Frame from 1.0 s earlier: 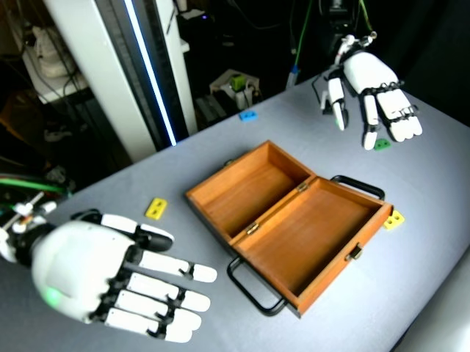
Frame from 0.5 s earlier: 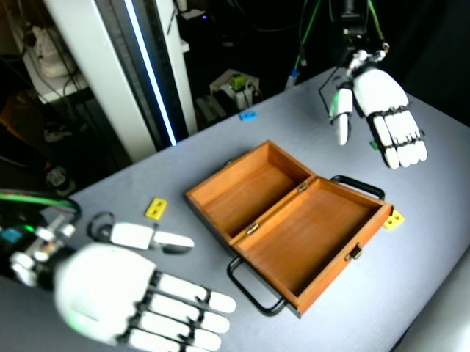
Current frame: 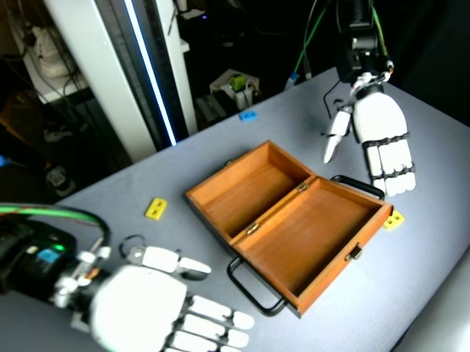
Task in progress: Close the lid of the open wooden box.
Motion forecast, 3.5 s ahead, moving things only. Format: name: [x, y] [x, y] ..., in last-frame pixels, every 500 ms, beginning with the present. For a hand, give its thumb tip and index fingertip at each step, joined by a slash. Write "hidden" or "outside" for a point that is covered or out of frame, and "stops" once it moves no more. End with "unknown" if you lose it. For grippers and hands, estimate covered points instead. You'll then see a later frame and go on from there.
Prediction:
wooden box with hinged lid: [286, 224] [286, 223] [278, 205] [269, 188] [261, 178] [255, 171] [253, 176] [251, 181]
left robot hand: [209, 271]/[252, 323] [219, 262]/[261, 309] [219, 242]/[264, 287] [219, 223]/[267, 265] [199, 201]/[254, 229] [183, 184]/[242, 201] [178, 186]/[234, 203] [173, 188]/[225, 206]
right robot hand: [326, 161]/[380, 195] [321, 168]/[371, 197] [317, 156]/[368, 188] [312, 144]/[364, 178] [307, 125]/[354, 158] [303, 110]/[346, 142] [303, 116]/[345, 144] [303, 121]/[343, 146]

